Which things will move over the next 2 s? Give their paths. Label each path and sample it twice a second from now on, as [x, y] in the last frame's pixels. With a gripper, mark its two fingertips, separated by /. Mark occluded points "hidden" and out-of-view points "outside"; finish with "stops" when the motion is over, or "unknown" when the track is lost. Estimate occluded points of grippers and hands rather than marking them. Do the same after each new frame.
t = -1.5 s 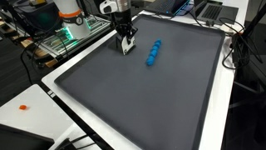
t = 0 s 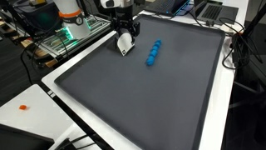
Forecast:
gripper: [121, 39]/[133, 42] [120, 30]/[136, 34] [126, 25]/[145, 24] [135, 20]/[151, 15] [140, 18]/[152, 11]

